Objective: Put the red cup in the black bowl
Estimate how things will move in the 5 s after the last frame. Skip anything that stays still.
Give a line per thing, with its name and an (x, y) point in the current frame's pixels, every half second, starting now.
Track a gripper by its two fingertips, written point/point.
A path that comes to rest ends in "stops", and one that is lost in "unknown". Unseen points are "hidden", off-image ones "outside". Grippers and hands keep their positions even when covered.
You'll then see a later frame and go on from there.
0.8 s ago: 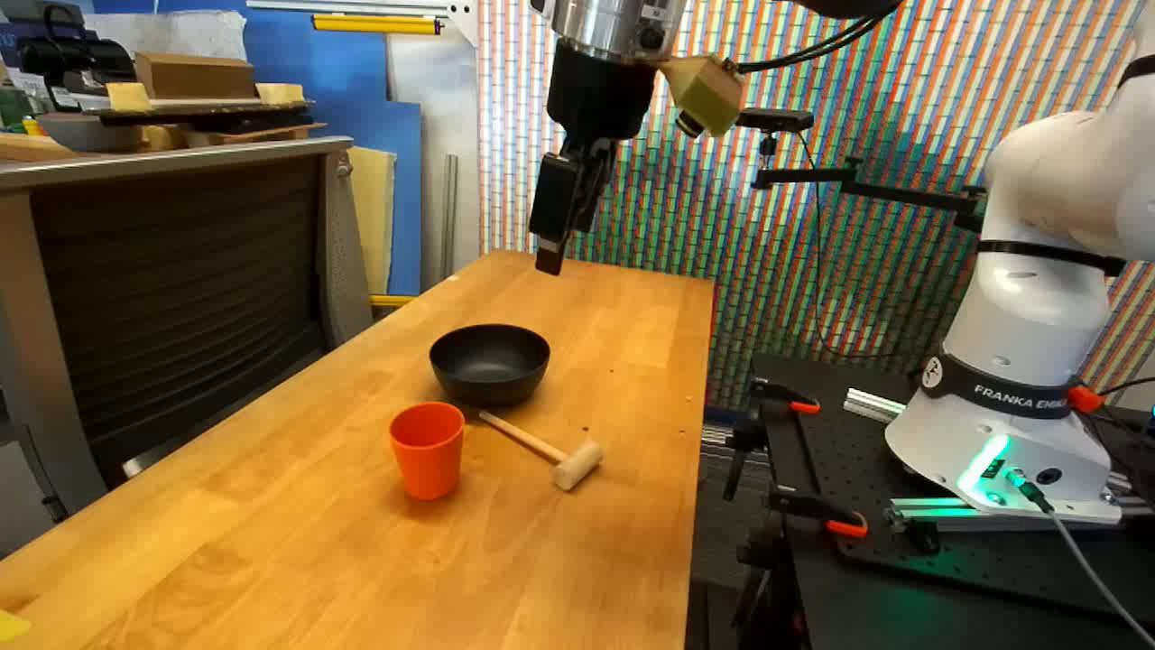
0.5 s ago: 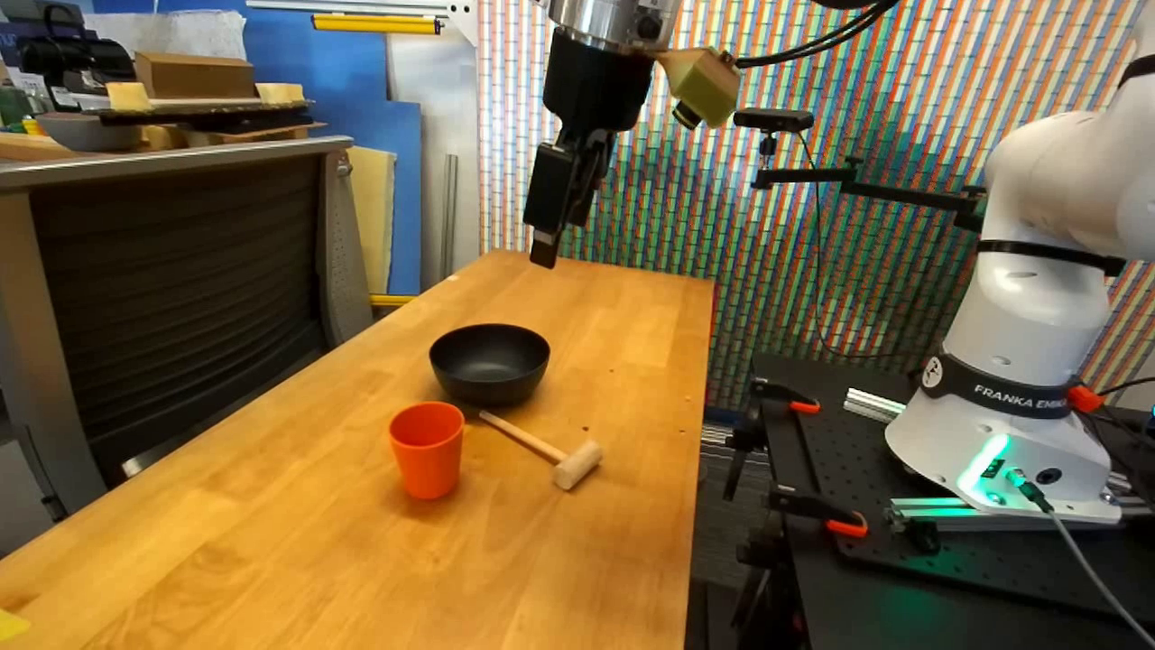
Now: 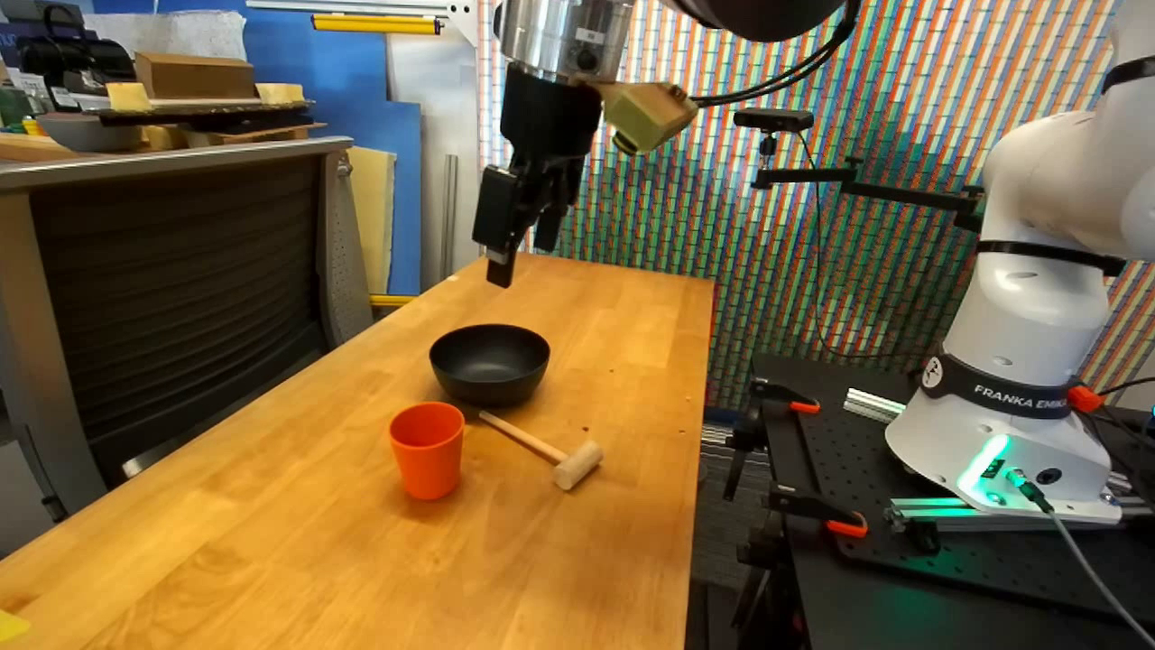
red cup: (428, 450) (425, 448) (422, 447) (419, 446) (423, 433) (434, 430) (427, 443) (439, 416) (468, 359) (496, 302) (499, 321)
gripper: (540, 249)/(499, 282) (470, 325)/(414, 360) (458, 388)/(398, 424) (452, 400)/(386, 432) (459, 407)/(391, 436) (478, 414)/(420, 442) (467, 434)/(446, 445) (457, 440)/(453, 442) (450, 349)/(445, 351) (528, 287)/(524, 287) (531, 317)/(527, 317)

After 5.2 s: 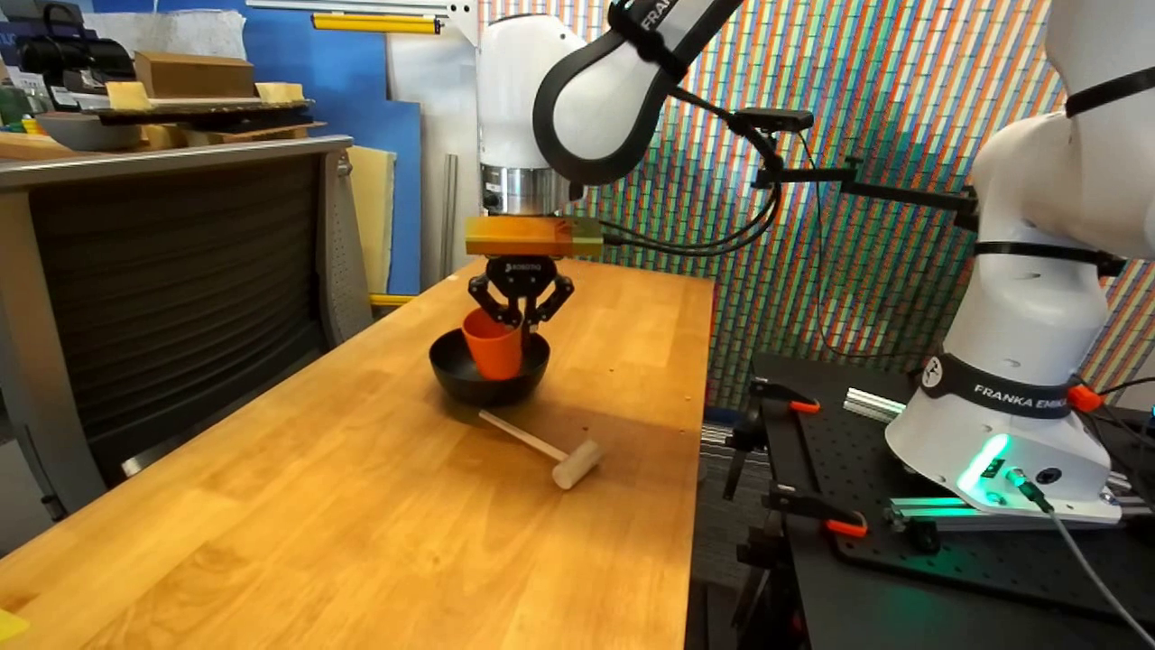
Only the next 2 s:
red cup: (494, 343) (464, 363) (457, 368) (452, 372) (448, 376)
black bowl: (489, 365) (482, 370) (475, 373) (467, 376) (460, 379)
gripper: (524, 348)/(520, 348) (494, 374)/(490, 374) (489, 387)/(458, 388) (488, 372)/(419, 379) (511, 318)/(443, 328)

